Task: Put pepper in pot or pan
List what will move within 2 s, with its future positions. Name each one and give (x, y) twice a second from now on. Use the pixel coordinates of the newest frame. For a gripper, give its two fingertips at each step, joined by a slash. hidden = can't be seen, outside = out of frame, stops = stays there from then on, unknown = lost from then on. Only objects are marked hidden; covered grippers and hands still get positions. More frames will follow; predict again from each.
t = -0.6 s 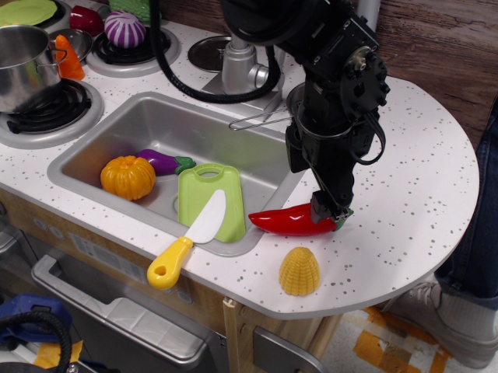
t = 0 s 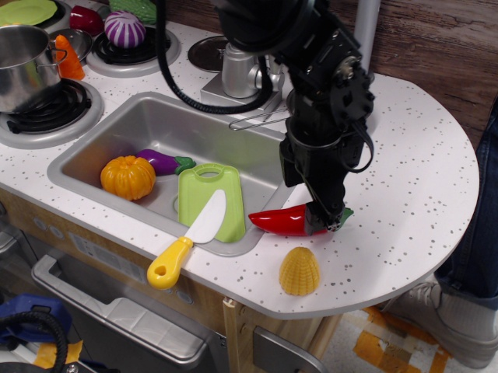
red chili pepper: (300, 220) (296, 216) (295, 190) (303, 130) (321, 88)
black robot gripper: (314, 232)/(291, 185) (310, 238)/(292, 198) (308, 213)/(292, 180) (313, 152)/(298, 122) (329, 110)/(317, 80)

